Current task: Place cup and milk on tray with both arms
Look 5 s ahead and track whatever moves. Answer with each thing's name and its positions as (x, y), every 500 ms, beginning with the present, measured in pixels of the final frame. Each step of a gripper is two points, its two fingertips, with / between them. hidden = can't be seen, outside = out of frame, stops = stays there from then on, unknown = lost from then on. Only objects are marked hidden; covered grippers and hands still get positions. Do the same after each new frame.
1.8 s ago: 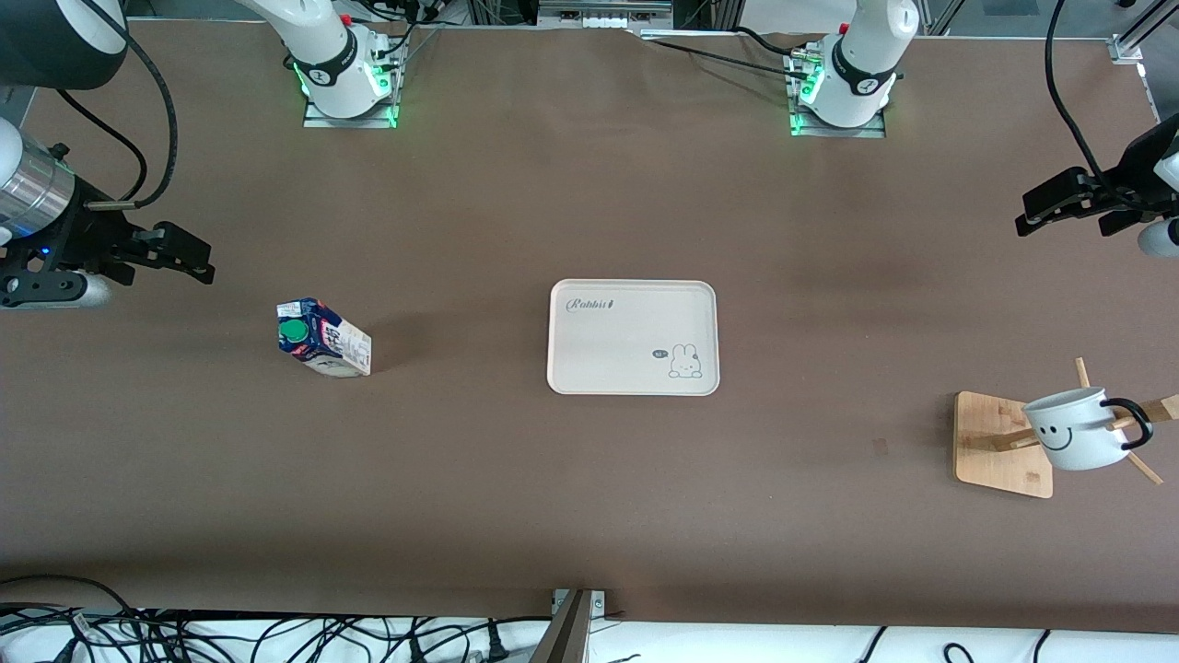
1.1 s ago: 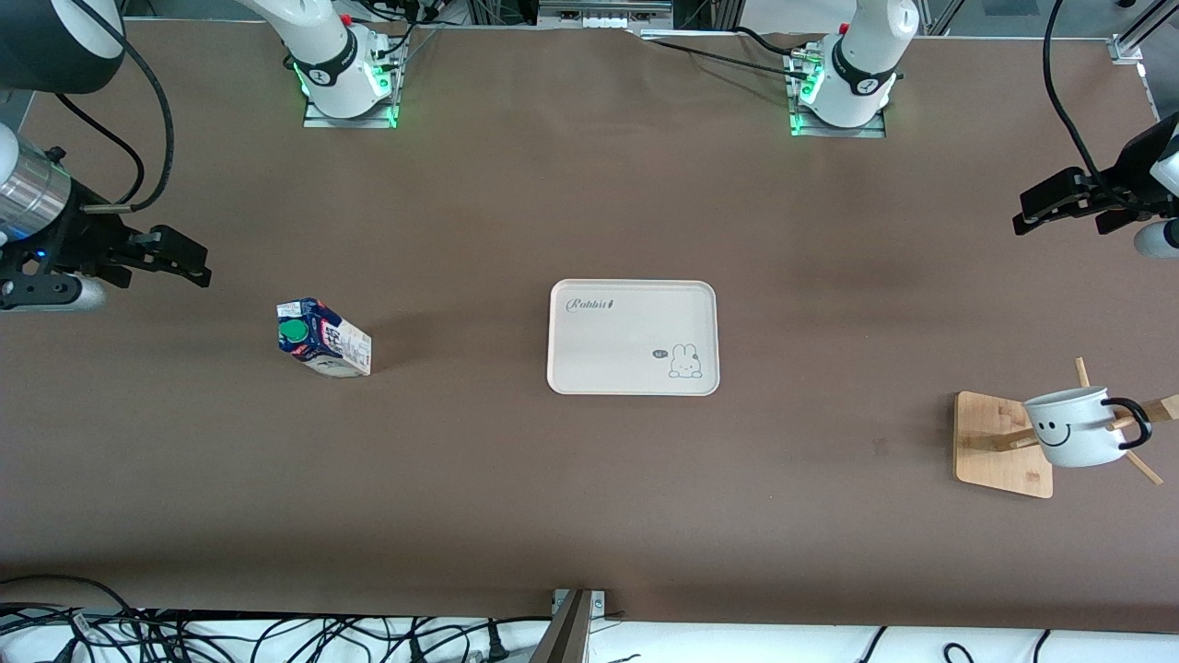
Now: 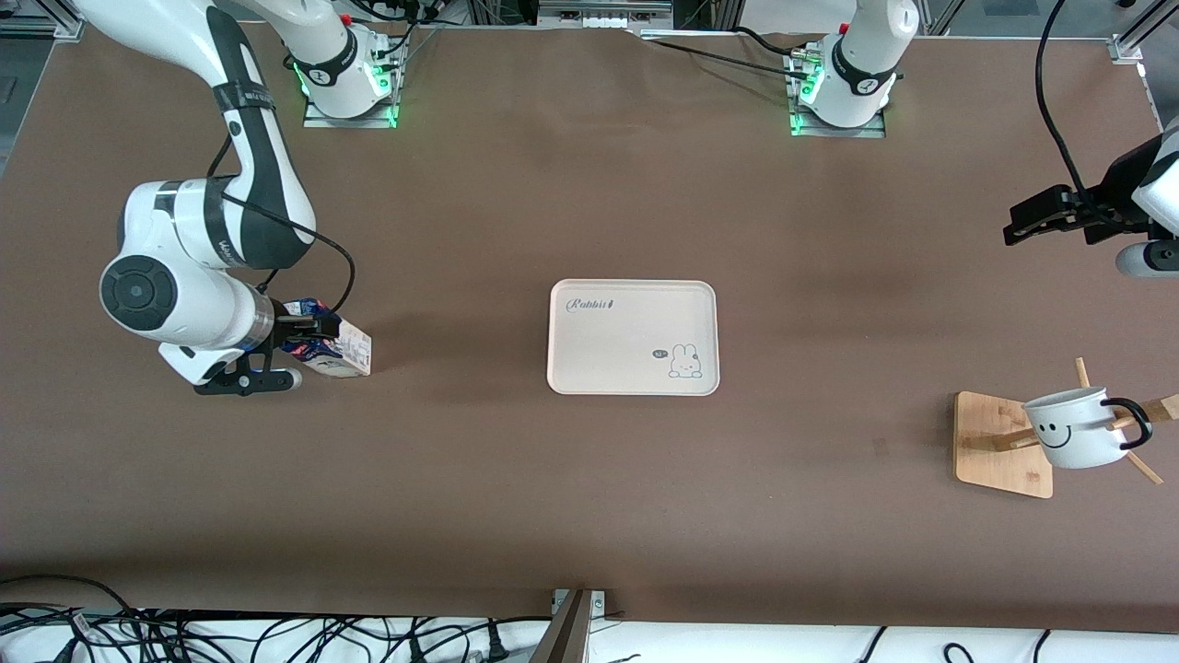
blue and white milk carton: (324, 339) (330, 339) (380, 342) (499, 330) (599, 319) stops
robot's left gripper: (1008, 238)/(1082, 237) (1002, 244)/(1075, 244) (988, 254)/(1059, 254) (953, 257)/(1023, 261) (928, 255)/(998, 260) (948, 261)/(1019, 263) (951, 277)/(1021, 277) (941, 334)/(1006, 333) (979, 370)/(1040, 363) (993, 369)/(1046, 357) (997, 380)/(1047, 366)
robot's right gripper: (269, 336)/(325, 334) (290, 329)/(322, 328) (357, 326)/(378, 324) (506, 301)/(529, 298) (588, 297)/(610, 296) (584, 301)/(606, 300) (570, 303)/(612, 301) (553, 305)/(610, 304) (406, 296)/(473, 301) (255, 272)/(324, 272) (148, 220)/(219, 214)

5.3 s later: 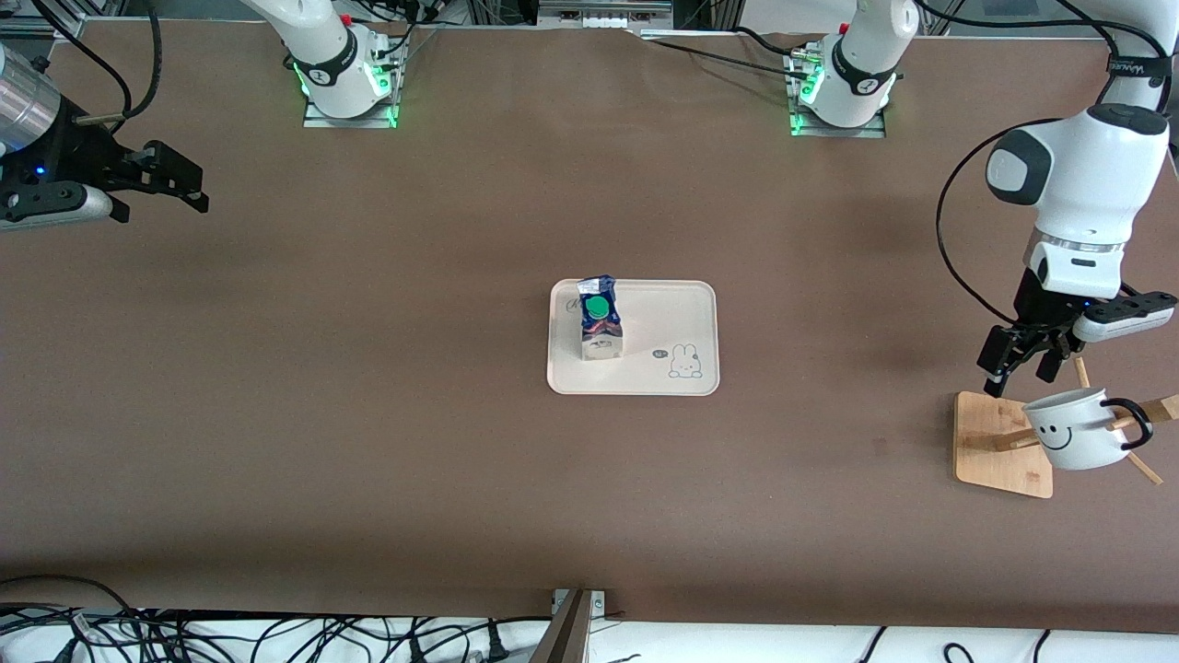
white smiley cup: (1081, 429) (1081, 429) (1084, 431) (1089, 435) (1101, 449) (1105, 456) (1075, 461) (1002, 450) (908, 414) (817, 370) (751, 329)
robot's left gripper: (994, 396)/(1042, 382) (1011, 417)/(1059, 403) (1036, 436)/(1083, 419) (1049, 442)/(1088, 427) (1053, 443)/(1059, 441) (1046, 444)/(1049, 442) (1025, 446)/(1028, 445) (964, 433)/(967, 433) (853, 385)/(857, 385) (798, 327)/(802, 327) (741, 277)/(744, 278)
robot's right gripper: (130, 215)/(202, 207) (106, 222)/(182, 215) (97, 222)/(173, 216) stops

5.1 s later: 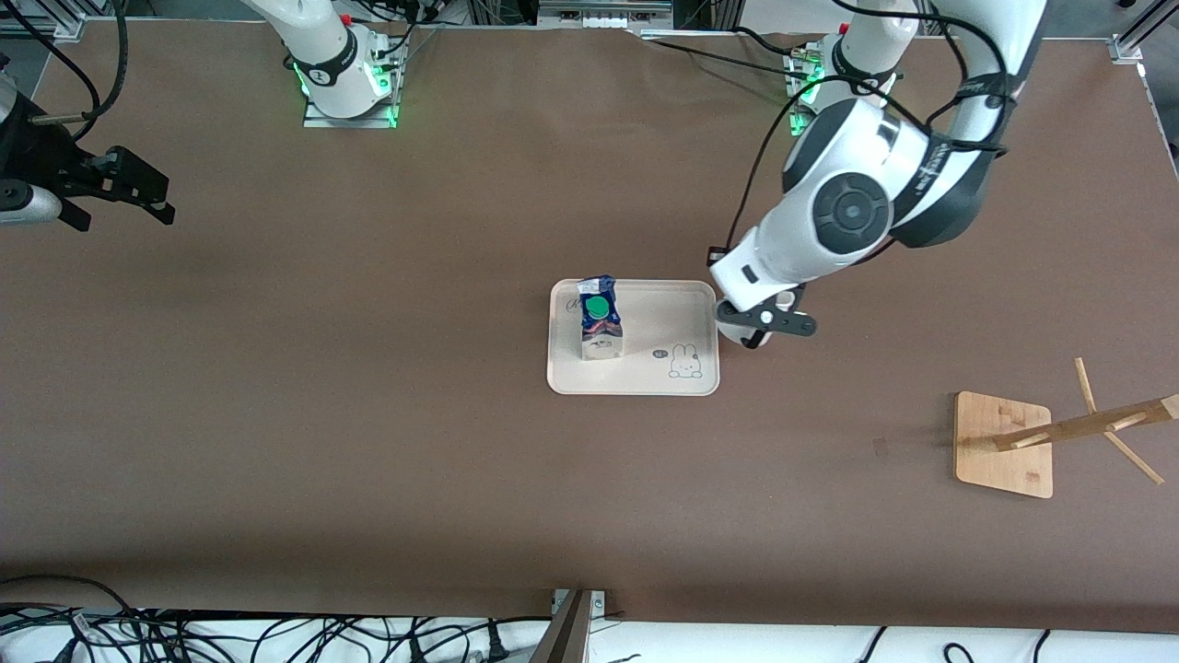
white smiley cup: (744, 324) hidden hidden hidden hidden hidden hidden (689, 306) stops
robot's left gripper: (734, 275)/(738, 276) (693, 274)/(697, 275) (676, 270)/(679, 271) (675, 274)/(679, 274) (671, 283)/(675, 283) (658, 289)/(663, 290) (642, 296)/(672, 300) (653, 318)/(706, 324) (753, 315)/(816, 317) (977, 329)/(1041, 322) (1000, 315)/(1065, 312)

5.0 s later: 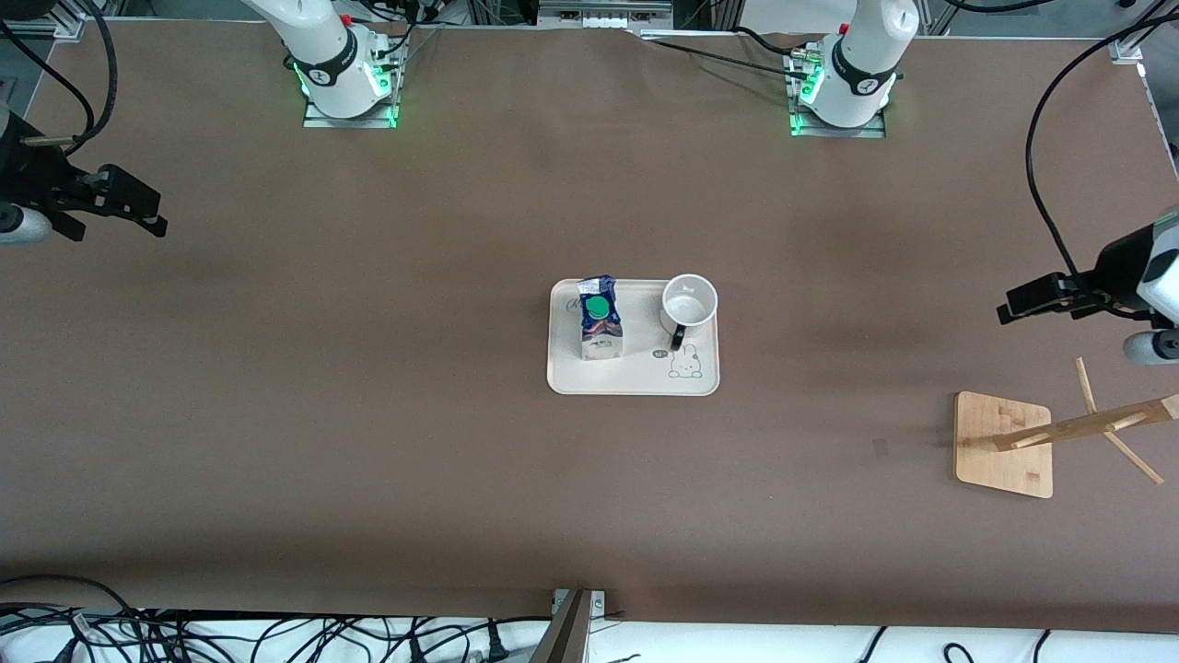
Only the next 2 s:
robot's left gripper: (1001, 316)/(1067, 312) (1009, 295)/(1082, 305) (1045, 274)/(1122, 283) (1042, 267)/(1118, 276) (1049, 252)/(1127, 262)

